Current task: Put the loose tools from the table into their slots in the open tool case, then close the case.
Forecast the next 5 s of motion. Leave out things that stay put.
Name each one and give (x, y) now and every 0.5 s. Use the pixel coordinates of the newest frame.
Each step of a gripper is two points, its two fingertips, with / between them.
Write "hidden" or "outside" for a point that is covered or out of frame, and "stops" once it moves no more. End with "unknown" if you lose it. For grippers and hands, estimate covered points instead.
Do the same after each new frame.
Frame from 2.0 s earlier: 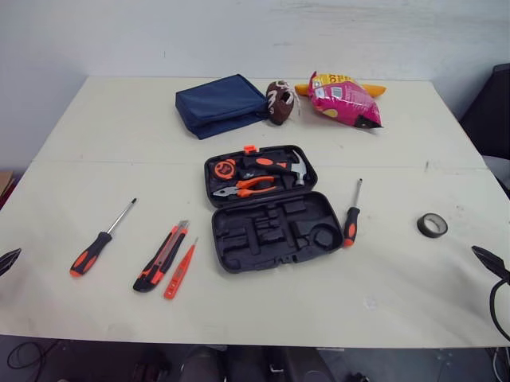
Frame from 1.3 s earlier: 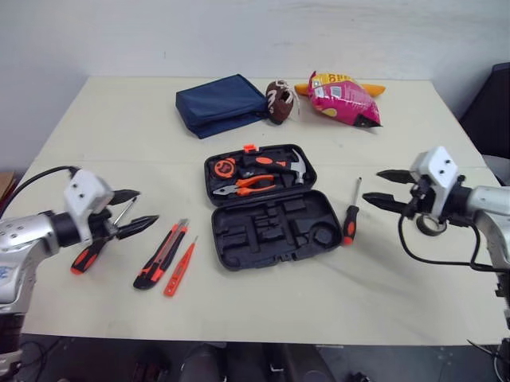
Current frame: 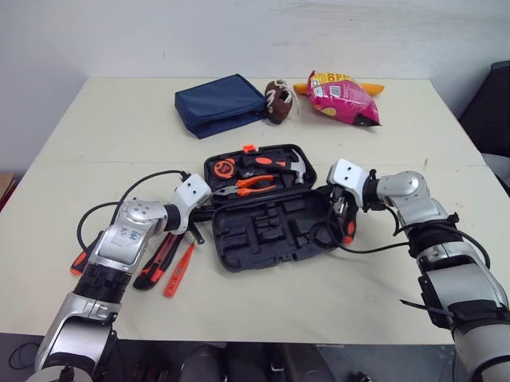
black tool case: (270, 209) (273, 231) (273, 241) (273, 249) (273, 255) (273, 255) (273, 255) (273, 255) (273, 255) (273, 255) (277, 255)
Phillips screwdriver: (99, 243) (99, 243) (99, 243) (99, 243) (99, 243) (99, 243) (99, 243) (99, 243) (99, 243) (119, 237) (197, 216)
left gripper: (221, 207)/(222, 211) (219, 223)/(220, 227) (203, 225)/(204, 229) (183, 223)/(184, 227) (157, 223)/(161, 227) (106, 231)/(119, 238) (55, 238)/(78, 248) (44, 245)/(73, 257) (84, 252)/(110, 262) (108, 246)/(120, 254) (178, 219)/(182, 236)
right gripper: (313, 192)/(315, 189) (319, 217)/(319, 212) (335, 229)/(335, 224) (352, 238)/(353, 233) (368, 243)/(370, 236) (372, 232)/(383, 216) (377, 221)/(396, 195) (363, 233)/(380, 194) (328, 271)/(335, 217) (331, 278)/(336, 224) (340, 270)/(345, 219)

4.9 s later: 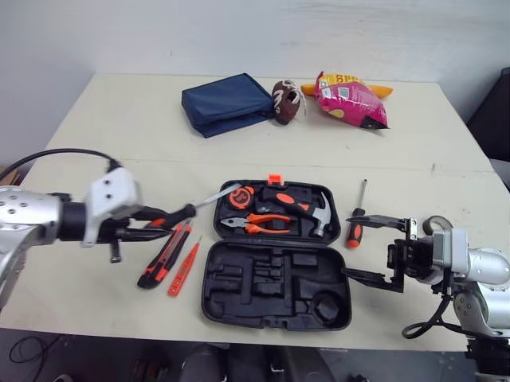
Phillips screwdriver: (188, 210) (233, 238) (261, 251) (264, 251) (263, 250) (262, 245) (262, 244) (263, 246) (264, 247) stops
left gripper: (169, 215)/(175, 232) (213, 238)/(213, 251) (242, 247)/(239, 259) (247, 245)/(243, 257) (248, 244)/(243, 257) (248, 239)/(243, 256) (256, 236)/(254, 247) (264, 237)/(264, 242) (270, 239)/(268, 244) (275, 241)/(272, 247) (178, 228)/(192, 241)
right gripper: (340, 271)/(345, 220) (337, 270)/(343, 219) (335, 267)/(342, 216) (340, 274)/(351, 224) (346, 284)/(355, 234) (349, 289)/(356, 240) (348, 289)/(356, 240) (347, 287)/(355, 239) (347, 288)/(354, 240) (346, 288)/(354, 242) (395, 293)/(418, 258)

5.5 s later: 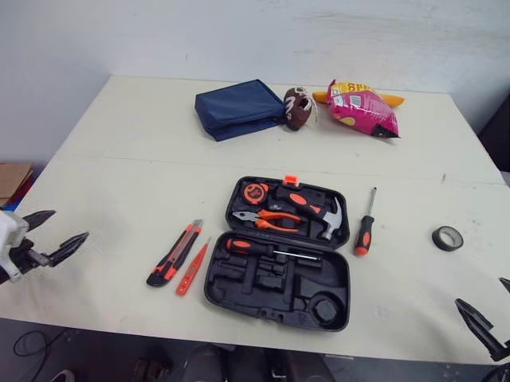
flathead screwdriver: (366, 225) (364, 225) (363, 224) (364, 224) (366, 222) (367, 211) (344, 186) (326, 215) (308, 245) (293, 268) (293, 268)
left gripper: (56, 211)/(89, 233) (110, 178)/(136, 208) (186, 188)/(198, 228) (210, 194)/(220, 239) (219, 201)/(227, 247) (228, 207)/(232, 257) (222, 204)/(225, 255) (214, 212)/(216, 263) (206, 220)/(207, 270) (199, 226)/(200, 276) (201, 227)/(203, 277)
right gripper: (456, 300)/(499, 279) (412, 268)/(451, 250) (366, 244)/(389, 240) (351, 241)/(374, 239) (352, 239)/(374, 235) (362, 232)/(380, 227) (345, 211)/(365, 201) (335, 236)/(348, 224) (325, 260)/(331, 246) (317, 280)/(318, 264) (321, 282)/(322, 262)

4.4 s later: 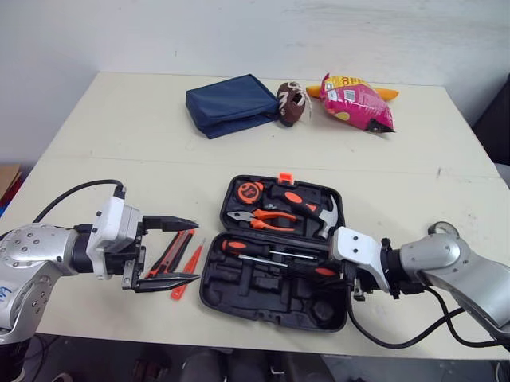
left gripper: (199, 226)/(200, 276) (200, 227)/(202, 276) (202, 228)/(204, 277) (203, 227)/(206, 276) (205, 225)/(209, 275) (204, 229)/(208, 277) (162, 215)/(171, 258) (83, 219)/(106, 249) (15, 235)/(51, 252) (90, 227)/(119, 251) (155, 248)/(185, 273)
right gripper: (316, 280)/(317, 264) (320, 282)/(321, 262) (324, 283)/(326, 260) (314, 279)/(315, 259) (281, 267)/(283, 260) (279, 268)/(280, 262) (317, 254)/(320, 240) (410, 269)/(417, 249) (488, 300)/(508, 279) (395, 274)/(418, 239) (364, 274)/(377, 232)

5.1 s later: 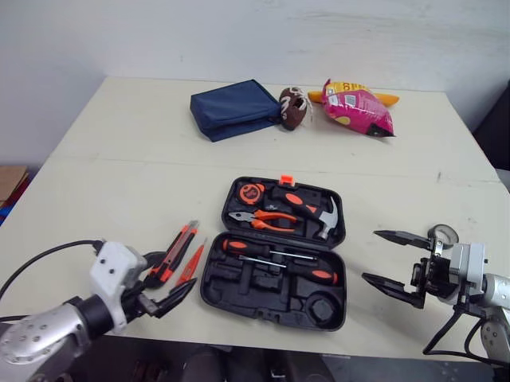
orange voltage tester: (188, 271) (188, 271) (189, 270) (191, 267) (191, 256) (193, 237) (227, 264) (237, 267) (246, 270) (250, 271) (252, 271)
left gripper: (167, 254)/(198, 279) (167, 268)/(197, 287) (170, 275)/(196, 288) (177, 271)/(194, 278) (179, 262)/(192, 267) (181, 241)/(188, 251) (214, 255)/(209, 272) (224, 258)/(221, 273) (235, 261)/(232, 274) stops
right gripper: (362, 275)/(373, 232) (357, 271)/(368, 228) (353, 268)/(364, 225) (350, 267)/(361, 224) (346, 267)/(358, 224) (341, 266)/(353, 221) (342, 277)/(350, 228) (349, 287)/(357, 240) (355, 297)/(364, 252) (358, 301)/(366, 256) (359, 304)/(367, 259)

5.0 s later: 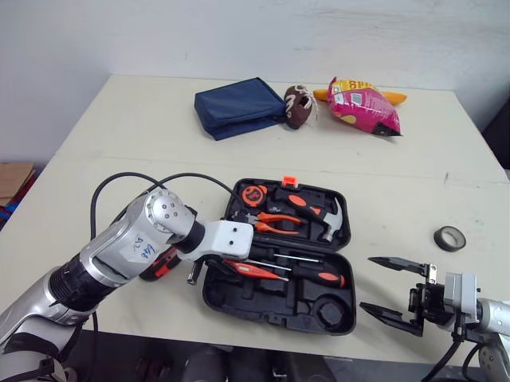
left gripper: (238, 262)/(236, 275) (239, 264)/(237, 278) (241, 265)/(239, 279) (248, 265)/(246, 273) (254, 264)/(252, 269) (242, 254)/(241, 261) (171, 213)/(181, 227) (52, 215)/(84, 236) (81, 225)/(109, 247) (151, 243)/(176, 266) (161, 244)/(186, 264)
right gripper: (359, 304)/(367, 259) (359, 305)/(367, 260) (358, 305)/(366, 260) (354, 300)/(363, 255) (350, 293)/(360, 249) (357, 283)/(369, 239) (410, 280)/(431, 242) (481, 299)/(504, 273) (422, 275)/(457, 241) (350, 281)/(362, 232) (343, 293)/(351, 243)

